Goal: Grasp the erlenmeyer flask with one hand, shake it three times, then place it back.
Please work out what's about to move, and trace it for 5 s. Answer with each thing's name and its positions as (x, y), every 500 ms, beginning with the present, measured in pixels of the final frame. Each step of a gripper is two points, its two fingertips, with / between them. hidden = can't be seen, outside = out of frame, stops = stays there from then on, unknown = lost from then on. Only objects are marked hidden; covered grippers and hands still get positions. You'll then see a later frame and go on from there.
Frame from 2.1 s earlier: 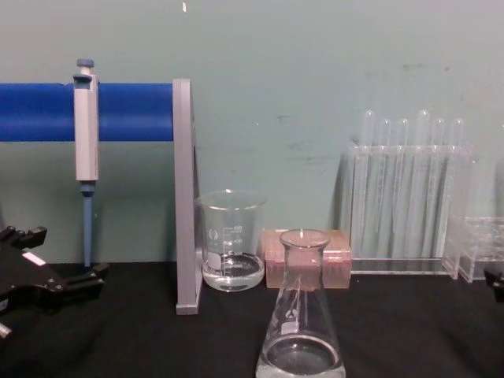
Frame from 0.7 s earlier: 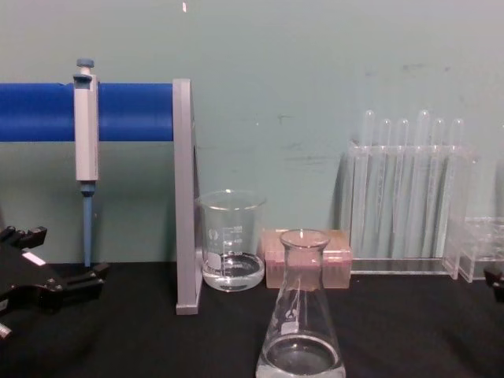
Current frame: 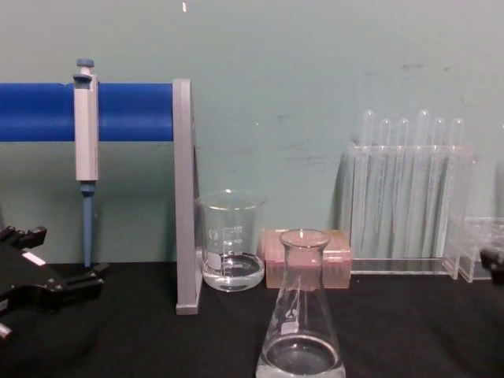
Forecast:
robot's right gripper: (489, 258)/outside (472, 198)/outside (444, 203)/(497, 181) (406, 248)/(454, 221) (370, 271)/(414, 240) (323, 282)/(365, 247) (282, 277)/(324, 242) (264, 275)/(308, 242) (258, 278)/(303, 246) (257, 279)/(302, 247) (260, 276)/(298, 250)

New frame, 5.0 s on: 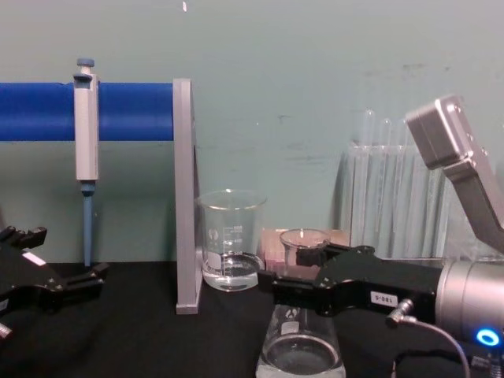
glass erlenmeyer flask: (302, 317) (303, 316) (305, 315) (318, 248) (331, 181) (334, 181) (338, 181) (334, 186) (299, 211) (264, 236) (245, 254)
robot's right gripper: (260, 276)/(298, 250) (269, 270)/(290, 255) (270, 270)/(290, 256) (279, 207)/(300, 196) (299, 123)/(322, 114) (310, 114)/(332, 106) (310, 117)/(333, 109) (311, 122)/(334, 114) (281, 127)/(303, 118) (226, 147)/(249, 135) (193, 173)/(215, 157)

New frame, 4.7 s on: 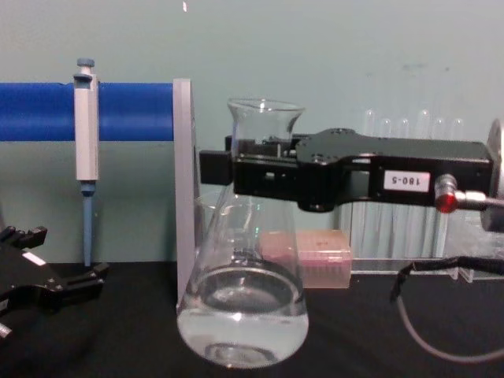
glass erlenmeyer flask: (250, 246) (241, 259) (280, 237) (331, 206) (376, 182) (390, 182) (363, 185) (328, 199) (294, 213) (289, 213) (291, 209)
robot's right gripper: (209, 159)/(231, 145) (189, 177)/(211, 160) (218, 147)/(240, 134) (294, 123)/(318, 115) (350, 126)/(375, 118) (370, 126)/(397, 119) (337, 124)/(362, 117) (275, 121)/(295, 111) (250, 131)/(266, 119) (242, 153)/(251, 136) (242, 166)/(249, 147)

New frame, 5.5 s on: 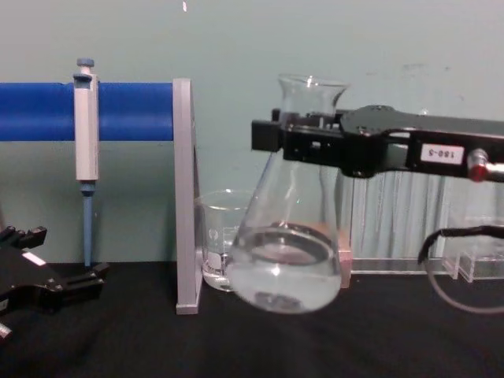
glass erlenmeyer flask: (294, 205) (337, 180) (377, 172) (403, 179) (405, 183) (386, 186) (352, 198) (329, 222) (322, 255) (318, 289) (315, 312)
robot's right gripper: (255, 130)/(272, 119) (309, 106)/(332, 98) (349, 114)/(375, 106) (381, 124)/(408, 117) (386, 128)/(413, 121) (364, 128)/(390, 121) (322, 136)/(345, 128) (297, 155)/(319, 146) (291, 198)/(312, 187) (285, 234)/(306, 221) (278, 263)/(299, 248)

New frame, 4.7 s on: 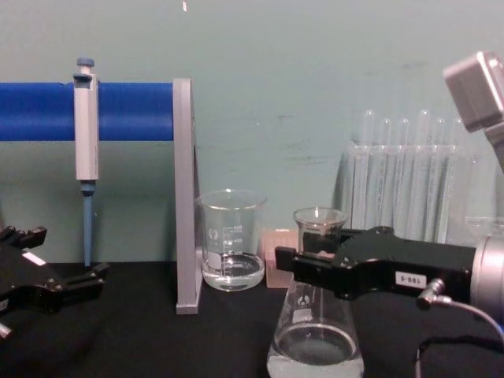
glass erlenmeyer flask: (317, 303) (315, 316) (315, 324) (314, 328) stops
robot's right gripper: (281, 250)/(302, 236) (278, 268)/(299, 253) (278, 277)/(298, 261) (277, 282)/(297, 266) (278, 285)/(298, 268) (275, 288)/(300, 267) (266, 296)/(310, 260) (274, 291)/(318, 256) (318, 289)/(355, 250) (369, 228)/(407, 197) (404, 169)/(463, 156)

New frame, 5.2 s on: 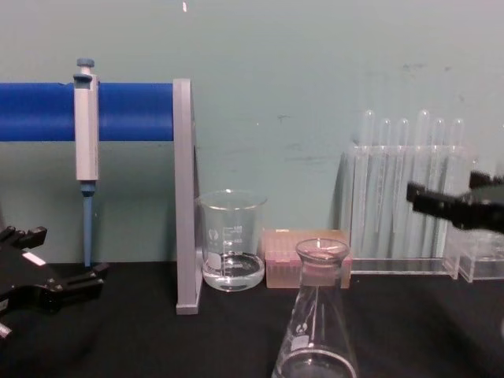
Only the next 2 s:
robot's right gripper: (413, 189)/(474, 177) (419, 249)/(479, 236) (417, 278)/(476, 263) (417, 293)/(476, 275) (417, 292)/(476, 274)

